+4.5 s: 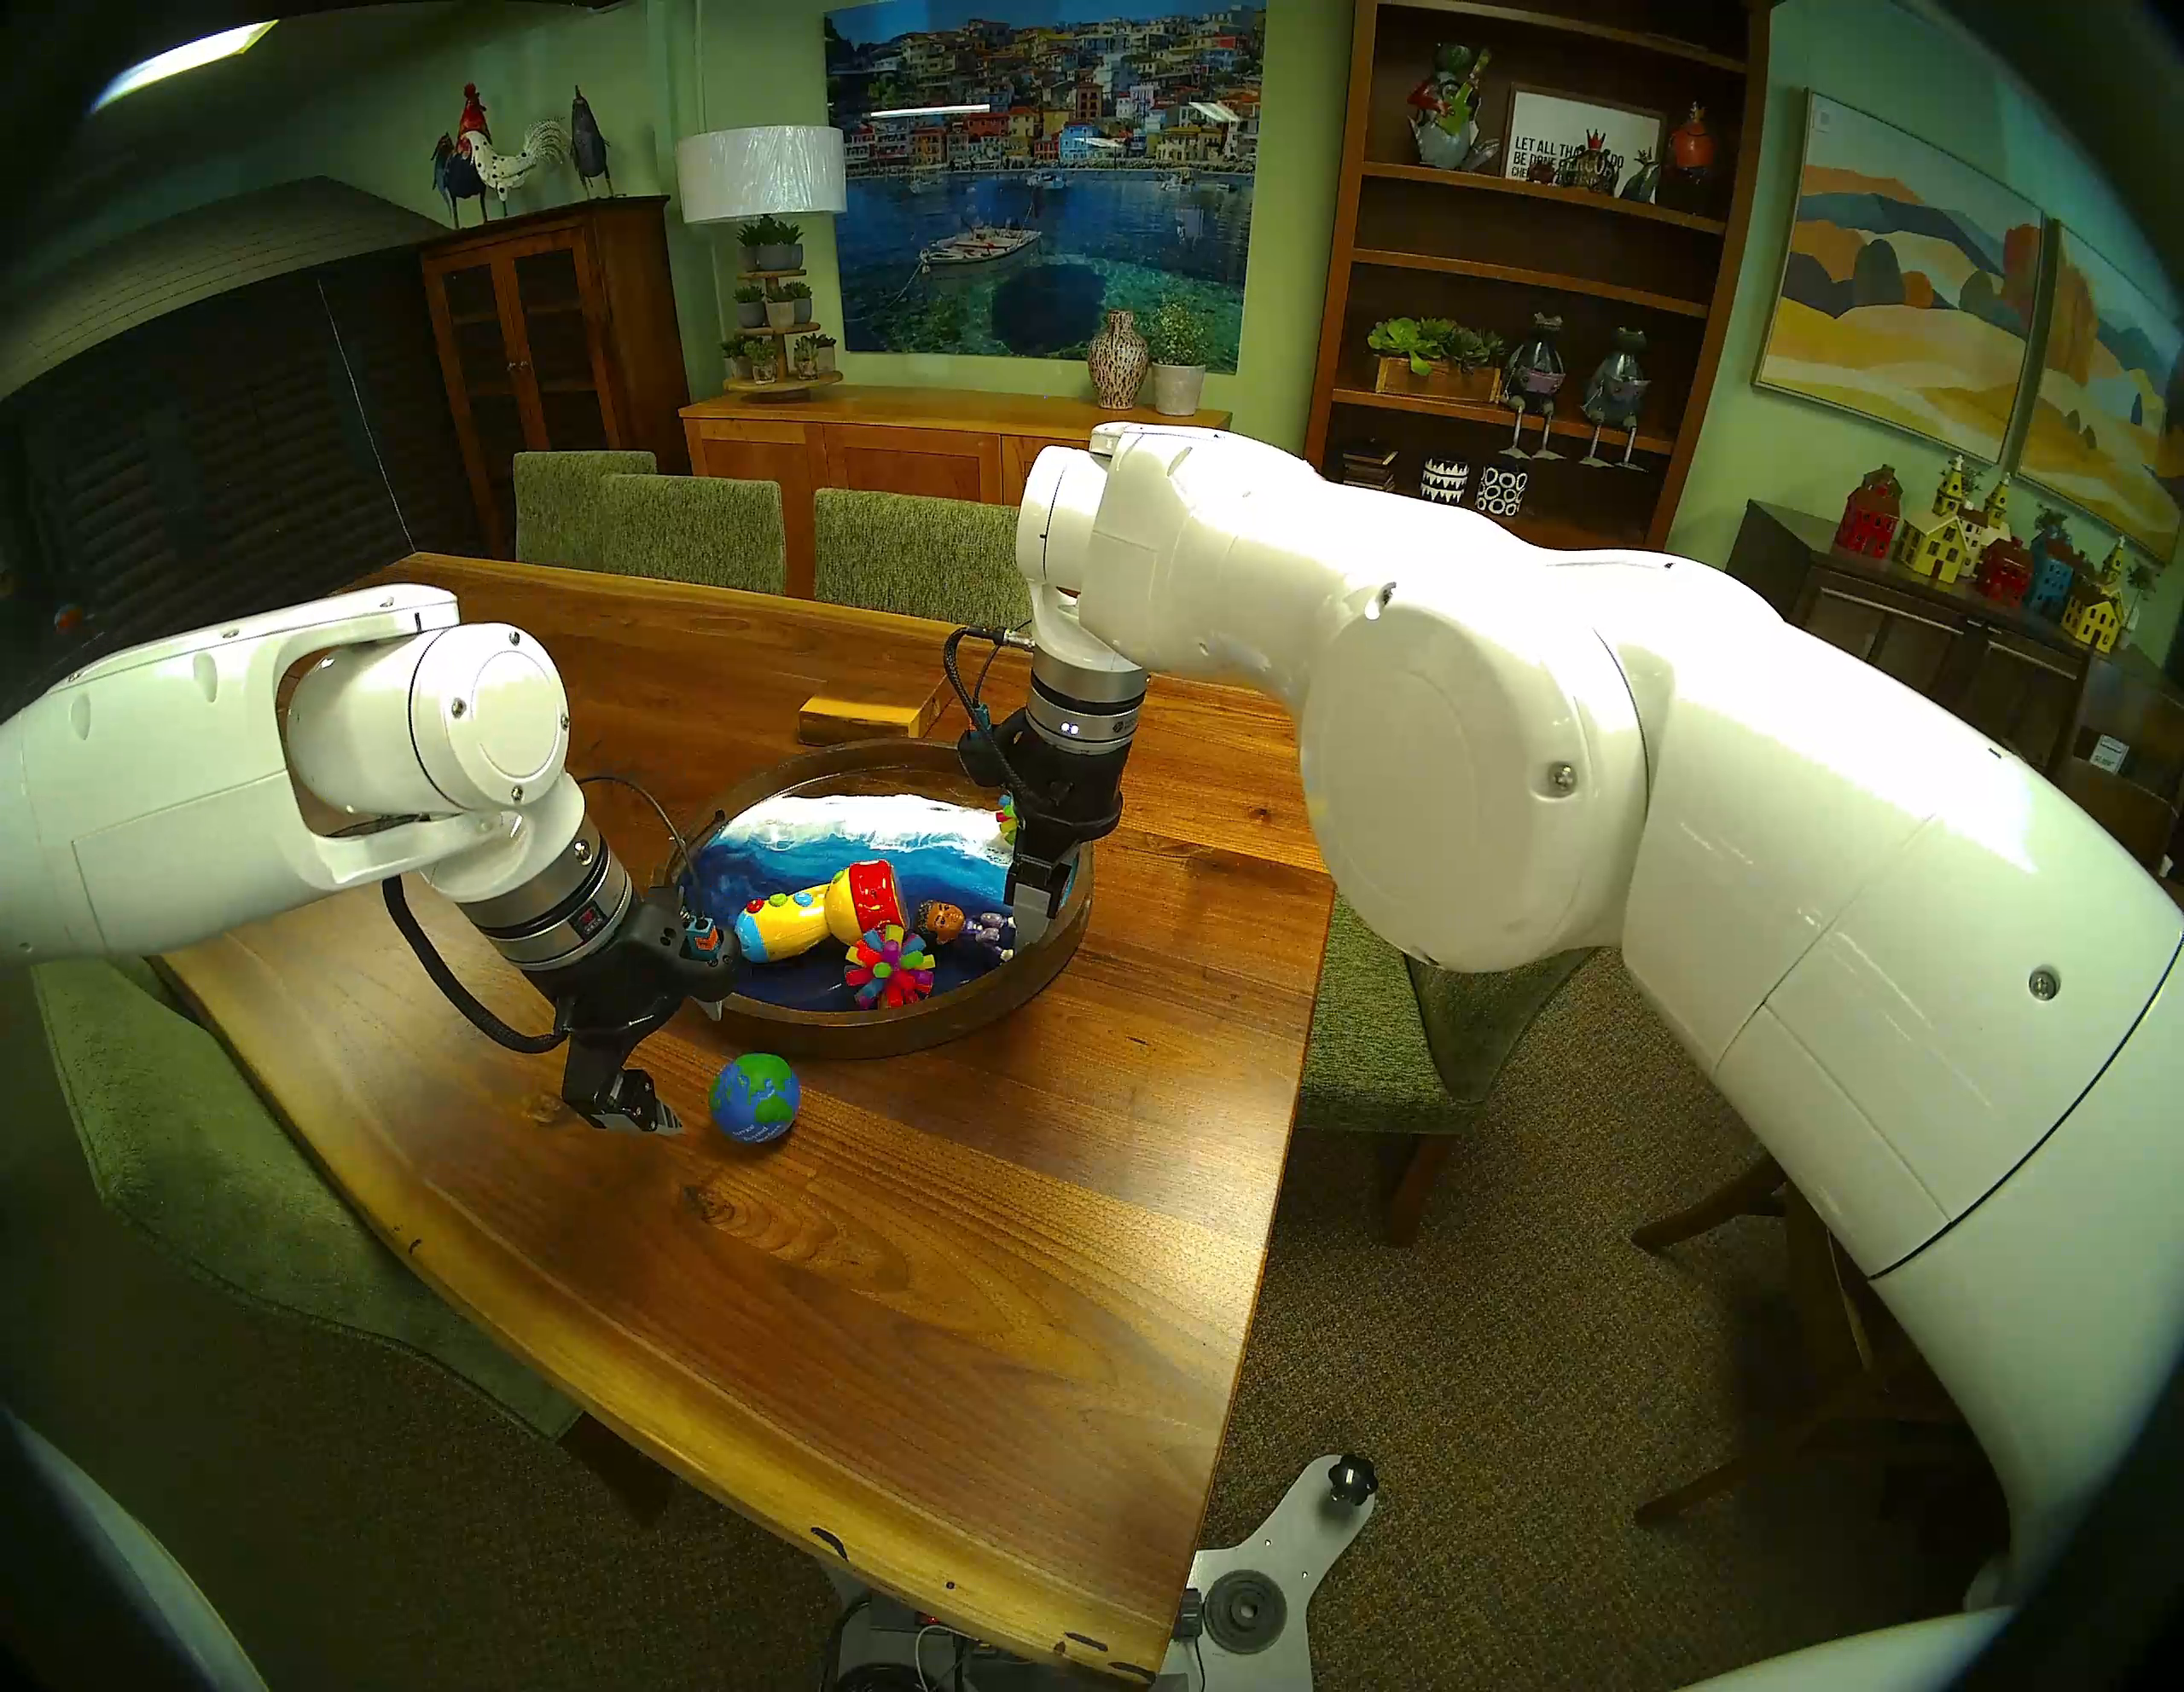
blue and green globe ball: [754, 1098] [754, 1098] [754, 1098] [759, 1102] [764, 1105] [767, 1076] [779, 966] [795, 922] [812, 931] [806, 953] [788, 968]
robot's left gripper: [682, 975]/[644, 1082] [670, 962]/[651, 1070] [694, 955]/[682, 1054] [738, 974]/[722, 1068] [753, 1013]/[734, 1106] [747, 1057]/[741, 1083] [749, 918]/[747, 936] [769, 882]/[769, 899] [786, 880]/[786, 896] [784, 915]/[783, 930] [786, 896]/[780, 950]

